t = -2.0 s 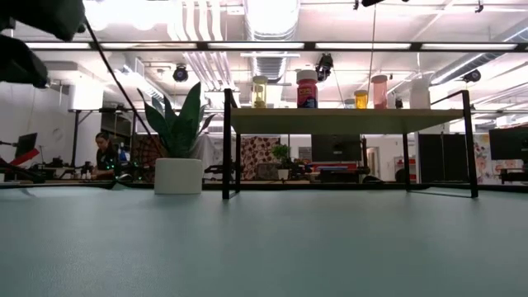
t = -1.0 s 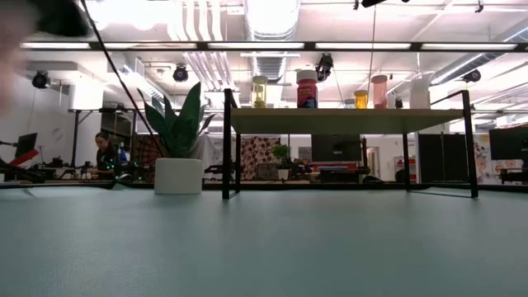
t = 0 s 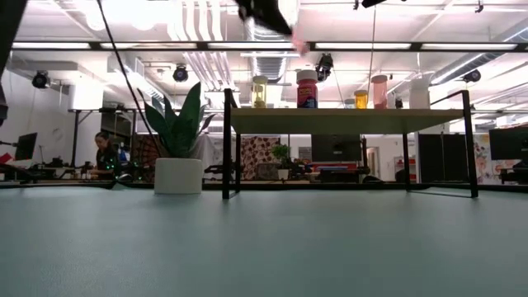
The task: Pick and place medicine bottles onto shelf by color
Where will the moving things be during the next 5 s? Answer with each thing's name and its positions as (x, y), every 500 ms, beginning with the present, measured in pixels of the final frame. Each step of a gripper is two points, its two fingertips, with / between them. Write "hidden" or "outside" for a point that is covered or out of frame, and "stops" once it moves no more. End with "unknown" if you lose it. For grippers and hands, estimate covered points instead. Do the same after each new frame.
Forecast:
small translucent pink pill bottle: (298, 44) (294, 85) (294, 94) (293, 96) (293, 98) (293, 99) (293, 101) hidden hidden hidden hidden
robot's left gripper: (285, 29)/(287, 28) (289, 87)/(290, 88) (289, 88)/(290, 89) (288, 89)/(290, 90) (289, 77)/(291, 78) outside outside outside outside stops
robot's right gripper: outside/(363, 6) outside/(363, 6) outside/(363, 7) outside/(363, 7) outside/(363, 7) (300, 4)/(302, 6) (278, 61)/(278, 66) (274, 90)/(274, 96) (275, 101)/(276, 106) stops

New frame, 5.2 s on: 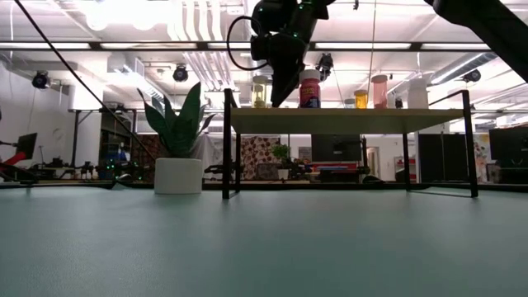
robot's right gripper: (273, 101)/(274, 107) (276, 106)/(277, 110) (277, 114)/(278, 118) (279, 112)/(279, 113) (275, 81)/(275, 82) (282, 19)/(282, 22) outside outside outside outside outside

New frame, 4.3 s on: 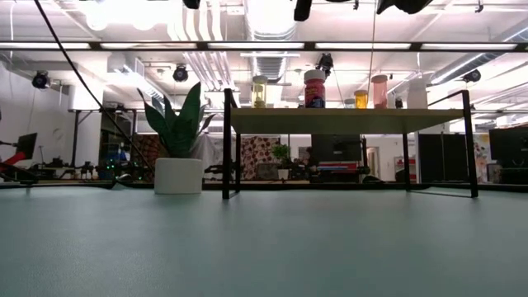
small translucent pink pill bottle: hidden hidden hidden hidden hidden (251, 2) (254, 7) (260, 13) (289, 52) (304, 92) (304, 100)
robot's left gripper: outside outside outside outside (251, 11)/(252, 7) (250, 17)/(252, 14) (250, 19)/(252, 15) (243, 9)/(246, 1) outside stops
robot's right gripper: outside outside outside outside outside outside/(249, 3) outside/(248, 2) outside/(257, 5) (286, 41)/(289, 44) (300, 91)/(303, 93) (300, 100)/(305, 102)

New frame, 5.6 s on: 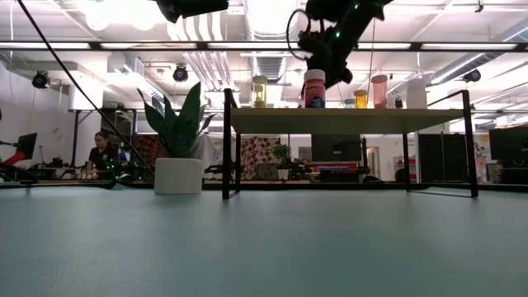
robot's left gripper: (224, 0)/outside outside outside (141, 15)/(136, 11) (121, 25)/(117, 22) (118, 30)/(114, 28) (118, 32)/(114, 30) (120, 35)/(116, 33) (121, 49)/(117, 47) (121, 56)/(117, 55) (121, 56)/(117, 55)
robot's right gripper: (302, 95)/(307, 97) (334, 9)/(332, 15) outside (362, 14)/(360, 16) (388, 11)/(387, 12) (410, 13)/(409, 14) (416, 33)/(415, 34) (408, 87)/(407, 88) (406, 71)/(405, 70) stops

